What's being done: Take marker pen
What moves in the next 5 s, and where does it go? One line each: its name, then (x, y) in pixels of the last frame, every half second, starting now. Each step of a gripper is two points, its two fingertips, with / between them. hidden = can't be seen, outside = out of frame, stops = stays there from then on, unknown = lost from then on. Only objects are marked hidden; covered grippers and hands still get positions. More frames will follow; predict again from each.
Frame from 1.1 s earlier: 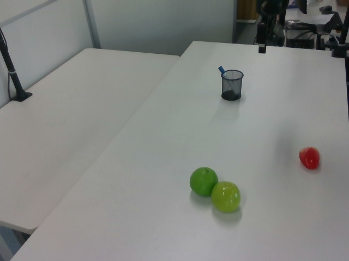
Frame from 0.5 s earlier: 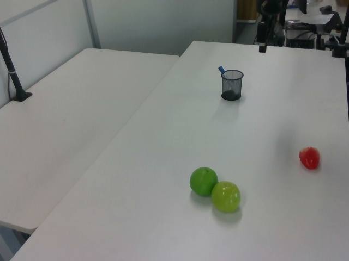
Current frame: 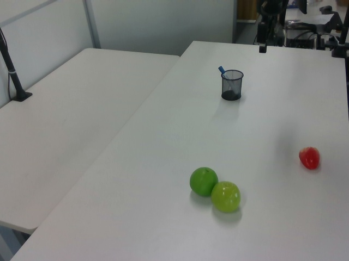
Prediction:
blue and white marker pen: (228, 81) (228, 81) (228, 81) (228, 81) (228, 81) (228, 81) (229, 81) (229, 81) (229, 80) (228, 76) (227, 57)
gripper: (269, 39)/(262, 52) (274, 34)/(267, 46) (265, 32)/(258, 43) (245, 40)/(237, 51) (233, 52)/(225, 63) (227, 62)/(219, 72) (224, 67)/(220, 72) (222, 68)/(220, 71) (222, 69)/(220, 71) (221, 64)/(219, 67) (219, 43)/(217, 45)

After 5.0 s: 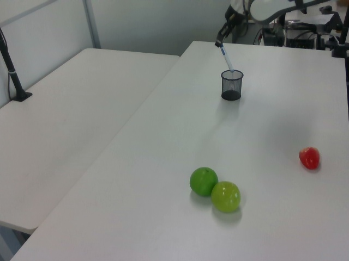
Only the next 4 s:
blue and white marker pen: (227, 58) (226, 40) (226, 57) (231, 90) (237, 115) (239, 130) (240, 134) (239, 135) (239, 137)
gripper: (219, 45)/(217, 47) (220, 21)/(218, 23) (217, 40)/(215, 42) (218, 78)/(217, 80) (222, 107)/(221, 109) (224, 122)/(223, 125) (225, 123)/(223, 129) (225, 117)/(221, 128) (227, 96)/(221, 109)

